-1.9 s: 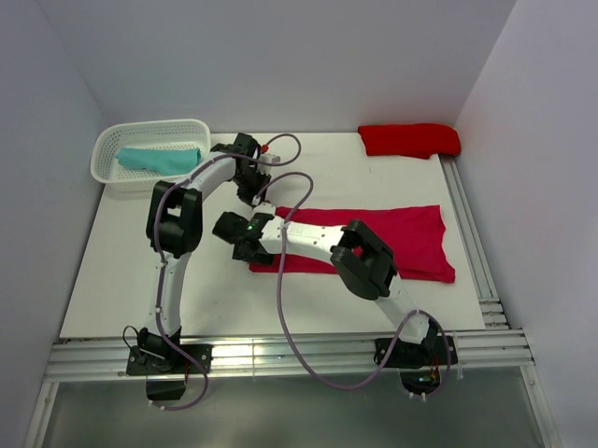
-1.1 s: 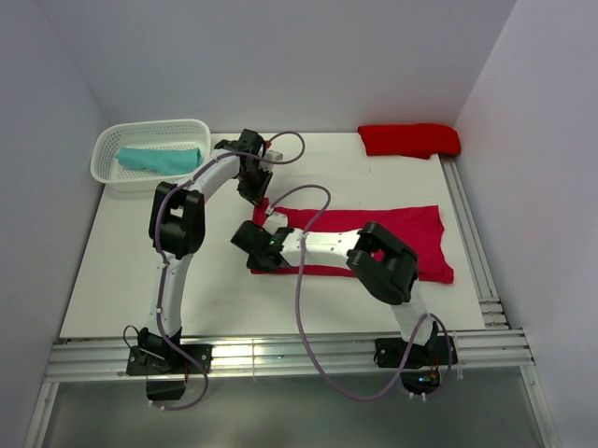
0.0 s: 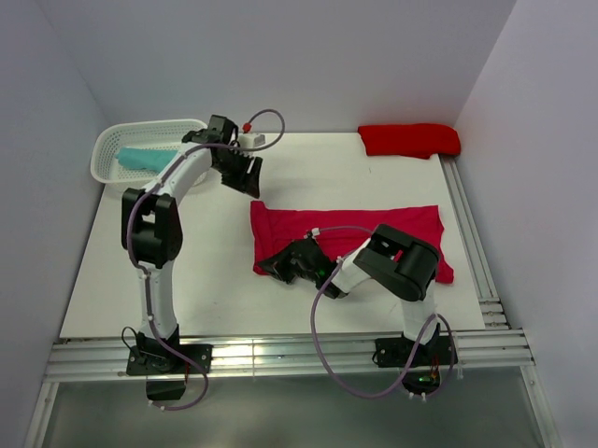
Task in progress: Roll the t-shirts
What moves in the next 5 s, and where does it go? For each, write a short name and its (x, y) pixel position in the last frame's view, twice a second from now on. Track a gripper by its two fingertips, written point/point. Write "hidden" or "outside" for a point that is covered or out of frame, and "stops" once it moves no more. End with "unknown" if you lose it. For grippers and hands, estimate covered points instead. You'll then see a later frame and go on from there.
robot's left gripper: (247, 192)/(259, 197) (246, 217)/(259, 217) (254, 217)/(258, 217) (259, 215)/(259, 215) (256, 216)/(256, 216) (257, 213)/(257, 213) (257, 214)/(257, 214) (260, 214)/(260, 214) (258, 208)/(266, 212) (254, 194)/(269, 199) (245, 215)/(256, 215)
robot's right gripper: (259, 264)/(259, 264) (259, 264)/(259, 264) (259, 265)/(259, 265) (258, 259)/(262, 263) (245, 247)/(257, 252) (248, 236)/(264, 239) (249, 231)/(265, 233) (256, 237)/(264, 237) (263, 237)/(263, 237) stops

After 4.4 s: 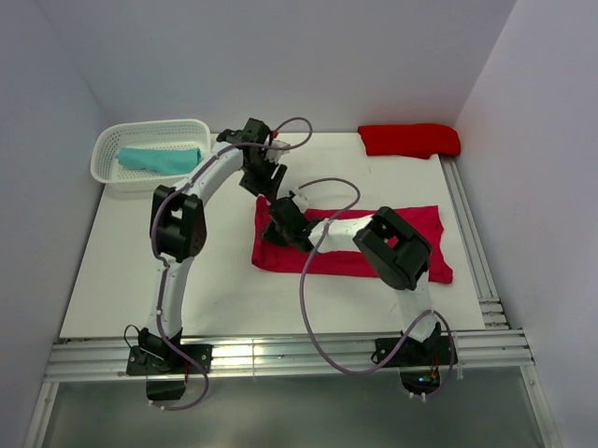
robot's left gripper: (259, 196)/(274, 202) (238, 210)/(251, 211) (257, 218)/(266, 215) (267, 216)/(267, 216) (269, 217)/(270, 217) (269, 217)/(269, 217) (269, 216)/(269, 216) (269, 216)/(269, 216) (269, 216)/(269, 216) (266, 215)/(272, 217) (256, 212)/(268, 215)
robot's right gripper: (262, 235)/(262, 235) (263, 236)/(263, 236) (264, 236)/(264, 236) (265, 236)/(265, 236) (263, 232)/(274, 241) (257, 246)/(271, 252) (263, 255)/(279, 260) (250, 244)/(267, 249) (263, 259)/(267, 260) (272, 262)/(272, 262) (264, 262)/(264, 262)

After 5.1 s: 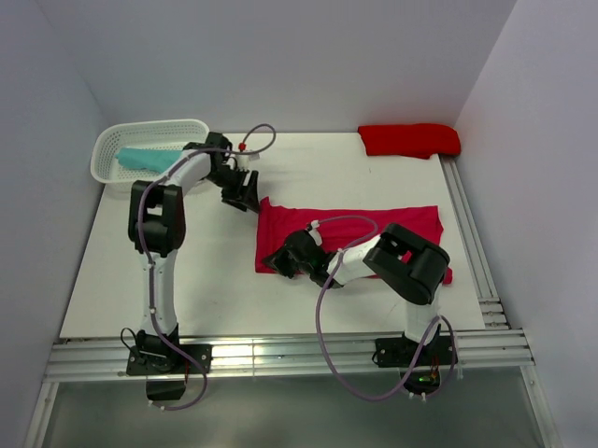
robot's left gripper: (248, 210)/(260, 211) (249, 221)/(258, 219) (260, 223)/(264, 221) (266, 224)/(266, 224) (264, 224)/(264, 224) (262, 223)/(262, 223) (261, 223)/(261, 223) (262, 223)/(262, 223) (262, 223)/(262, 223) (261, 221)/(264, 222) (262, 197)/(276, 200)
robot's right gripper: (264, 261)/(264, 261) (264, 262)/(264, 262) (264, 262)/(264, 262) (264, 261)/(266, 263) (263, 258)/(276, 264) (249, 236)/(260, 238) (255, 237)/(266, 238) (252, 238)/(262, 239) (256, 244)/(266, 244) (262, 247)/(264, 247) (261, 248)/(262, 248)

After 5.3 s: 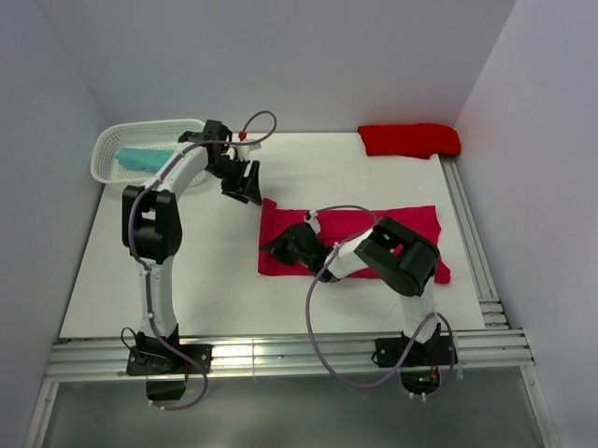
robot's left gripper: (250, 202)/(262, 204) (259, 228)/(268, 226) (268, 223)/(268, 223) (268, 223)/(268, 223) (267, 223)/(267, 223) (267, 224)/(267, 224) (267, 224)/(267, 224) (264, 223)/(269, 224) (257, 209)/(270, 211) (259, 229)/(268, 228) (267, 228)/(267, 228)

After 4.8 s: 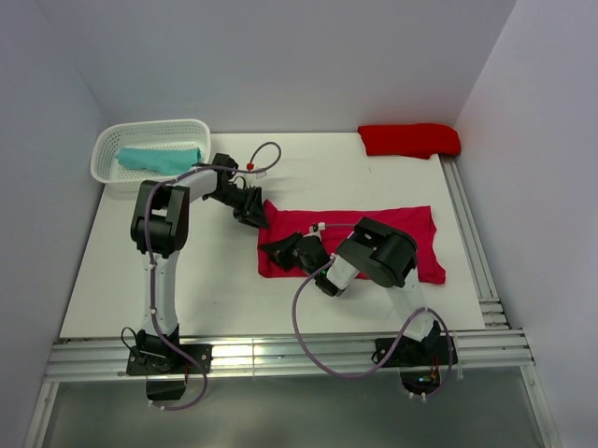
robot's left gripper: (266, 228)/(269, 227) (265, 228)/(265, 228) (266, 229)/(266, 229) (267, 229)/(267, 229) (268, 229)/(268, 229) (269, 229)/(269, 229) (270, 213)/(282, 218) (259, 209)/(270, 210) (271, 224)/(279, 224) (282, 225)/(282, 225) (278, 225)/(278, 225)
robot's right gripper: (261, 247)/(261, 248) (257, 241)/(265, 249) (265, 247)/(277, 253) (252, 241)/(263, 243) (256, 255)/(267, 256) (264, 261)/(272, 262) (269, 260)/(272, 261) (269, 258)/(271, 260) (270, 259)/(271, 261) (273, 262)/(274, 264) (265, 266)/(273, 272)

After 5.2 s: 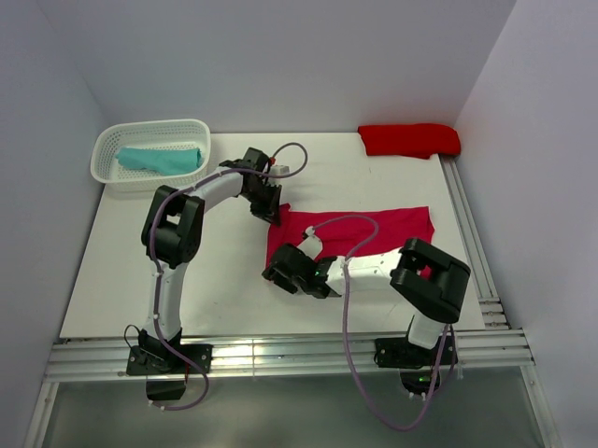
robot's left gripper: (278, 225)/(278, 225) (277, 224)/(277, 224) (276, 224)/(276, 224) (275, 223)/(275, 223) (270, 222)/(276, 223) (253, 203)/(268, 204) (263, 224)/(274, 223) (268, 223)/(270, 223) stops
robot's right gripper: (265, 273)/(276, 280) (261, 244)/(275, 248) (269, 235)/(281, 236) (263, 240)/(275, 240) (271, 244)/(276, 244) (278, 244)/(282, 246) (271, 240)/(273, 243) (269, 244)/(270, 246) (263, 248)/(277, 255) (260, 237)/(275, 240) (258, 245)/(270, 246)

